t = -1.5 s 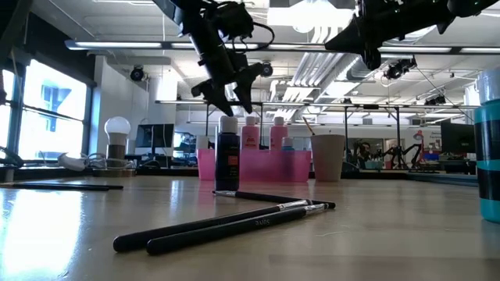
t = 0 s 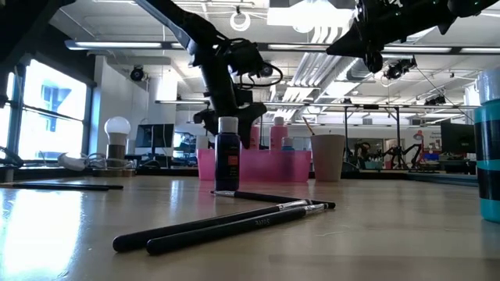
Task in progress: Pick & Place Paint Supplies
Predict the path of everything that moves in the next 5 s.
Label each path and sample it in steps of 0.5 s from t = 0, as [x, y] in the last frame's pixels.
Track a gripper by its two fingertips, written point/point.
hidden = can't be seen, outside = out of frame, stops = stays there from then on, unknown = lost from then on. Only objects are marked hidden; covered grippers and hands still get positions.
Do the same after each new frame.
red paint bottle with white cap: hidden hidden hidden hidden hidden hidden hidden hidden hidden [243, 156] [232, 149]
robot's left gripper: [229, 146]/[246, 146] [231, 148]/[247, 148] [231, 159]/[247, 159] [232, 165]/[249, 165] [235, 166]/[251, 165] [235, 169]/[252, 169] [234, 170]/[250, 170] [235, 172]/[245, 171] [230, 166]/[237, 166] [240, 136]/[247, 135] [225, 129]/[232, 129]

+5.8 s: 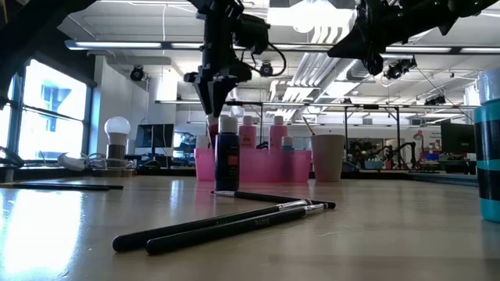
red paint bottle with white cap: [216, 138] [214, 140] [215, 143] hidden hidden hidden hidden [216, 152] [216, 152] [216, 152] hidden
robot's left gripper: [207, 114]/[213, 115] [202, 117]/[208, 117] [206, 119]/[212, 118] [220, 115]/[224, 114] [219, 116]/[224, 116] [219, 116]/[224, 116] [210, 126]/[215, 126] [209, 128]/[214, 127] [208, 127]/[213, 127] [209, 128]/[214, 127] [217, 129]/[222, 128]

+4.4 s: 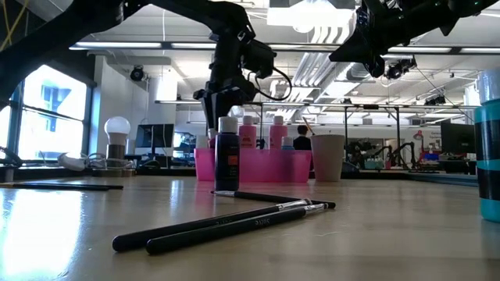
robot's left gripper: [209, 128]/[214, 127] [216, 129]/[221, 128] [218, 129]/[224, 128] [217, 129]/[222, 129] [202, 143]/[207, 143] [211, 139]/[216, 139] [217, 135]/[223, 134] [211, 133]/[217, 133] [207, 133]/[212, 132] stops

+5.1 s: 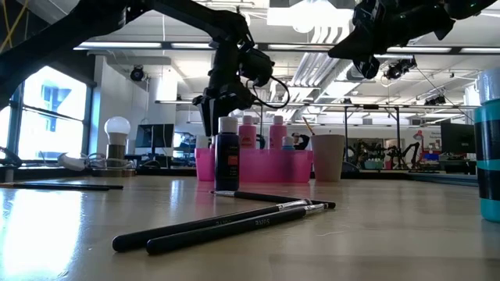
robot's left gripper: [206, 133]/[212, 132] [206, 133]/[212, 132] [208, 127]/[214, 125] [205, 104]/[211, 103] [209, 97]/[216, 96] [222, 74]/[227, 73] [195, 52]/[198, 50] [152, 31]/[156, 27] [123, 0]/outside [123, 1]/outside [123, 4]/outside

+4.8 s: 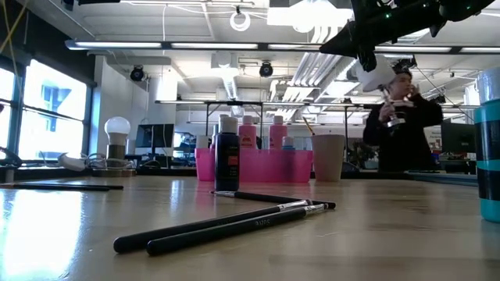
robot's right gripper: [320, 50]/[320, 50] [320, 50]/[320, 50] [323, 55]/[323, 55] [316, 59]/[316, 59] [313, 44]/[313, 45] [313, 41]/[313, 41] [313, 41]/[313, 41] [313, 41]/[313, 41] [313, 41]/[313, 41] [313, 41]/[313, 41] [310, 34]/[314, 40]

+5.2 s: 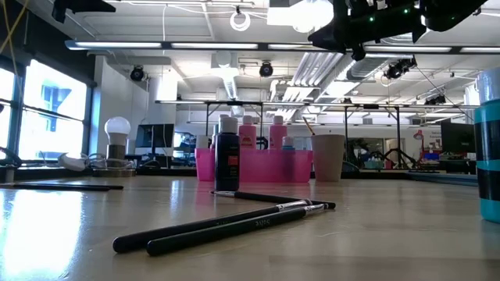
robot's left gripper: [118, 11]/[124, 2] [120, 10]/outside [121, 12]/[124, 1] [121, 11]/[124, 1] [124, 3]/outside [121, 8]/outside [119, 13]/outside [117, 17]/[118, 4] [113, 24]/[114, 12] stops
robot's right gripper: [309, 38]/[312, 43] [308, 36]/[313, 41] [308, 34]/[314, 39] [306, 2]/[309, 9] outside outside/[236, 6] [219, 49]/[223, 58] [213, 51]/[222, 68] [208, 74]/[216, 89] [220, 97]/[226, 107] [220, 114]/[226, 122]

